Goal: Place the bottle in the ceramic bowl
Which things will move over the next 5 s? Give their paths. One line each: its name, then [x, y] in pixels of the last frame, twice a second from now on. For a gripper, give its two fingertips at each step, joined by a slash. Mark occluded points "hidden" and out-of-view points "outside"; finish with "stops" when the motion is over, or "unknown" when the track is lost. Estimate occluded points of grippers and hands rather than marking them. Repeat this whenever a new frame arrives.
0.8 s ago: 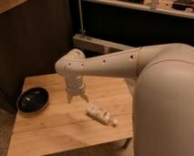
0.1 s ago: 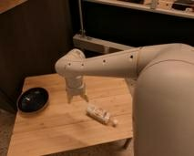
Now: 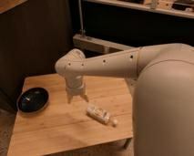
robot's right gripper: [68, 101]/[87, 99] [68, 101]/[87, 99] [68, 101]/[87, 99] [69, 101]/[88, 99] [81, 99]/[98, 91] [92, 92]/[107, 86] [92, 93]/[107, 86] [100, 105]/[113, 95] [102, 111]/[113, 100] [100, 119]/[110, 107] [100, 123]/[110, 111]

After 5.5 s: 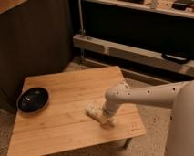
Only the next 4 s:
clear plastic bottle with white label: [100, 115] [90, 110] [71, 99] [48, 98] [34, 100] [33, 101] [35, 101] [38, 99] [40, 98]
black ceramic bowl: [33, 101] [33, 101] [33, 101] [33, 101] [33, 101] [33, 101] [35, 101] [37, 101] [38, 100]
robot's right gripper: [101, 120]/[106, 113] [95, 112]/[95, 111] [76, 101]/[77, 100] [56, 99]/[56, 98] [39, 103]/[42, 99] [35, 109]/[43, 97] [35, 110]/[46, 96] [36, 107]/[48, 95] [35, 107]/[47, 95]

